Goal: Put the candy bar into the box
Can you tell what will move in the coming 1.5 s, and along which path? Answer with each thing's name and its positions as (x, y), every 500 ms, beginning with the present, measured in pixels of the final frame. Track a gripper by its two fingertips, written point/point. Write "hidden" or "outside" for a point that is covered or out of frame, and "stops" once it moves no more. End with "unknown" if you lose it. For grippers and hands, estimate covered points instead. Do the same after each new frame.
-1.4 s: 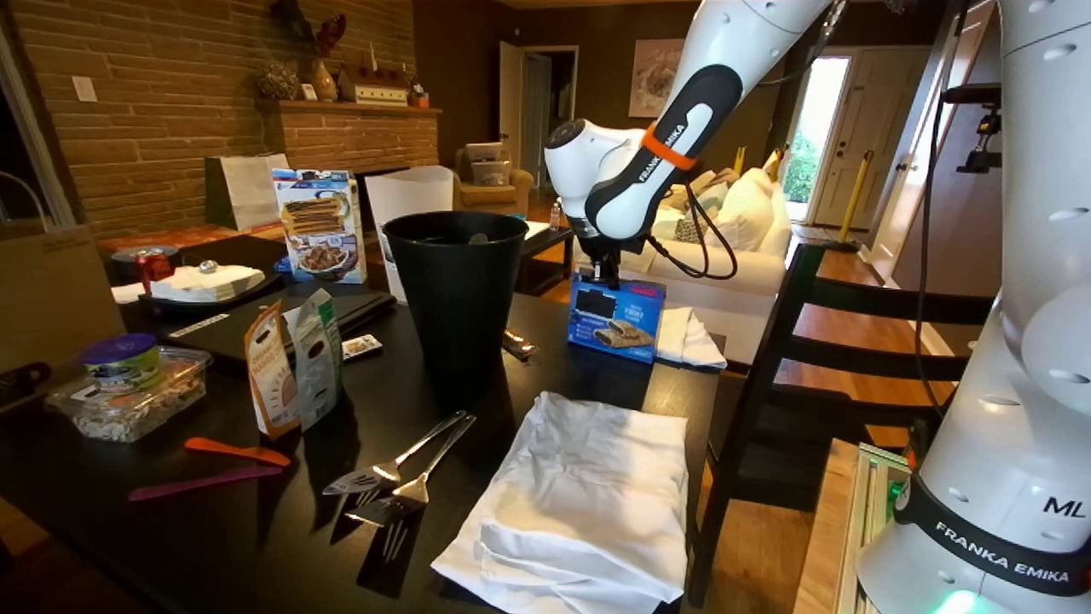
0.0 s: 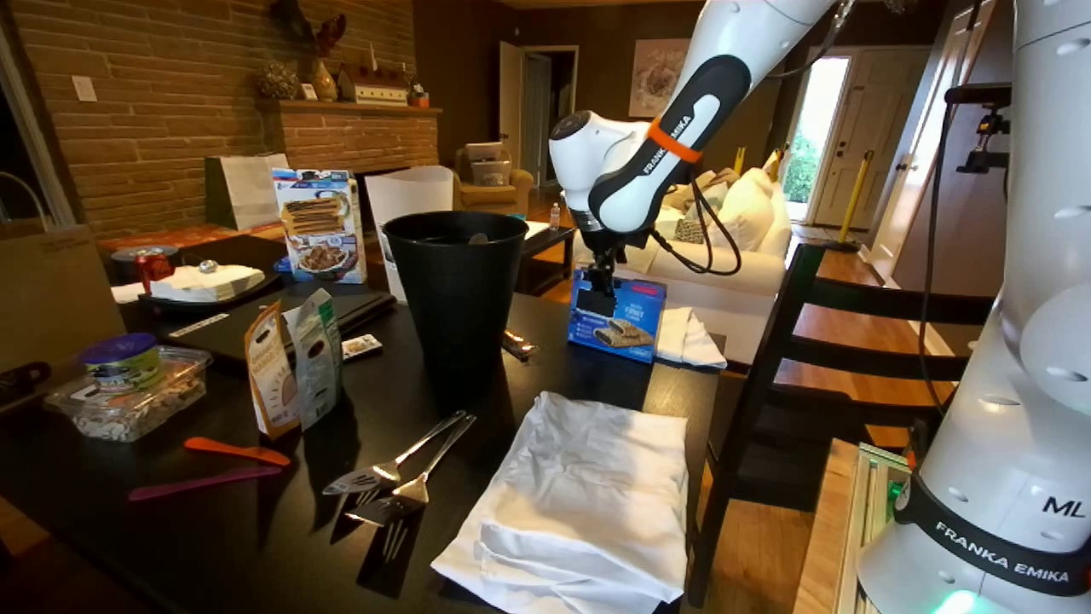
gripper: (621, 262)/(610, 293) (620, 237)/(607, 267) (623, 226)/(608, 250) (635, 209)/(618, 231)

